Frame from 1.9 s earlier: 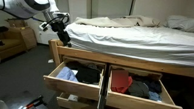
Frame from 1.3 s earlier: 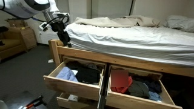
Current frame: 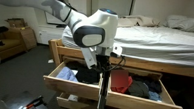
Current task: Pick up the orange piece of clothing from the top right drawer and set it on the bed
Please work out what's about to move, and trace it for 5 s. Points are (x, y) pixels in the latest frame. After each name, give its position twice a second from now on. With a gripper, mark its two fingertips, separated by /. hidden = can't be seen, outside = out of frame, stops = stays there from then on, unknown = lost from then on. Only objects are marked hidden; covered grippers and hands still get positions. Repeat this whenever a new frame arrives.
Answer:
gripper: (104, 77)/(99, 67) (97, 76)/(89, 67) (113, 82)/(105, 75) (134, 83)/(125, 77) (131, 78)/(124, 71) (128, 78)/(123, 72) (125, 81)/(121, 75) (123, 85)/(121, 78) (122, 88)/(120, 81) (124, 95)/(123, 87) (125, 90)/(124, 83)

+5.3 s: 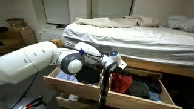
gripper: (122, 73)/(121, 67) (120, 76)/(120, 69) (119, 77)/(118, 70) (121, 84)/(120, 77) (119, 87)/(119, 80) (119, 87)/(119, 82) (122, 84)/(122, 82) (133, 70)/(132, 68) (128, 76)/(127, 71) (123, 81)/(122, 75) (121, 85)/(119, 78)

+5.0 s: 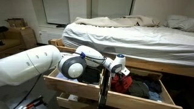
red-orange garment: (121, 84) (121, 84) (121, 84) (121, 84) (121, 84) (124, 79) (127, 75) (140, 61) (142, 44) (125, 26) (102, 17)
gripper: (121, 85)/(119, 78) (120, 87)/(119, 80) (118, 87)/(117, 81) (118, 86)/(117, 82) (117, 83)/(117, 83) (127, 76)/(127, 76) (144, 58)/(144, 58) (153, 33)/(153, 33) outside outside outside

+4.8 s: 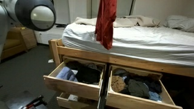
red-orange garment: (106, 16) (95, 17) (101, 24) (105, 24) (102, 29) (101, 33) (101, 33) (100, 38) (100, 39) (100, 40) (100, 42)
gripper: outside outside outside outside outside outside outside (104, 8)/(104, 8) (104, 9)/(104, 8) outside outside

